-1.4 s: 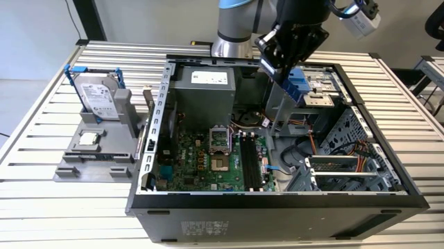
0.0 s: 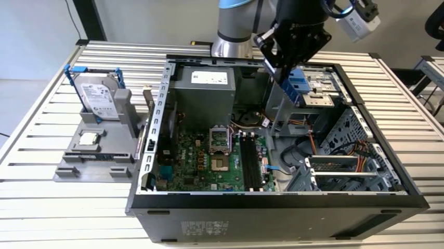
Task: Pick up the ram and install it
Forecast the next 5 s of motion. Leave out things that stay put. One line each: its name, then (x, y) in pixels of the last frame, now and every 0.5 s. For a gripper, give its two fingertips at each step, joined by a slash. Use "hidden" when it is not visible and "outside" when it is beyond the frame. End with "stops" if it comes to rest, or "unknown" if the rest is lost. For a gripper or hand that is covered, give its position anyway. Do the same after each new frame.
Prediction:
RAM stick: (280, 80) (280, 80) (280, 80) (280, 80) (280, 80) (279, 82) (278, 84) (278, 87) (278, 90) (277, 93) (277, 96)
gripper: (280, 80)/(280, 80) (280, 81)/(280, 81) (280, 81)/(280, 81) (280, 81)/(280, 81) (280, 81)/(280, 81) (280, 83)/(280, 83) (279, 86)/(279, 86) (279, 90)/(279, 90) (279, 93)/(279, 93) (279, 96)/(279, 96) (278, 98)/(278, 98)

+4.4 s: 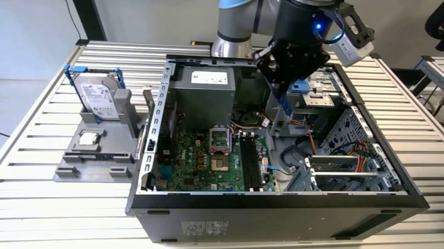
RAM stick: (277, 93) (277, 95) (276, 97) (275, 100) (275, 102) (274, 105) (274, 108) (274, 111) (273, 114) (273, 117) (273, 119)
gripper: (279, 95)/(279, 95) (278, 97)/(278, 97) (277, 100)/(277, 100) (276, 101)/(276, 101) (275, 103)/(275, 103) (275, 106)/(275, 106) (275, 110)/(275, 110) (274, 113)/(274, 113) (274, 115)/(274, 115) (273, 117)/(273, 117) (272, 119)/(272, 119)

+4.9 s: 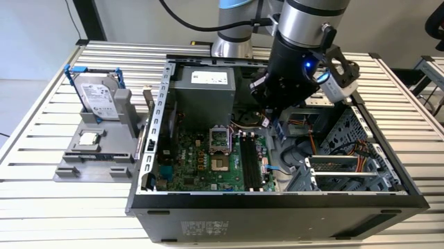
RAM stick: (273, 119) (272, 121) (272, 123) (271, 125) (271, 126) (271, 128) (270, 129) (269, 131) (269, 133) (268, 135) (267, 139)
gripper: (272, 118)/(272, 118) (272, 120)/(272, 120) (271, 122)/(271, 122) (271, 123)/(271, 123) (270, 124)/(270, 124) (270, 126)/(270, 126) (269, 127)/(269, 127) (269, 128)/(269, 128) (268, 130)/(268, 130) (267, 133)/(267, 133) (267, 136)/(267, 136)

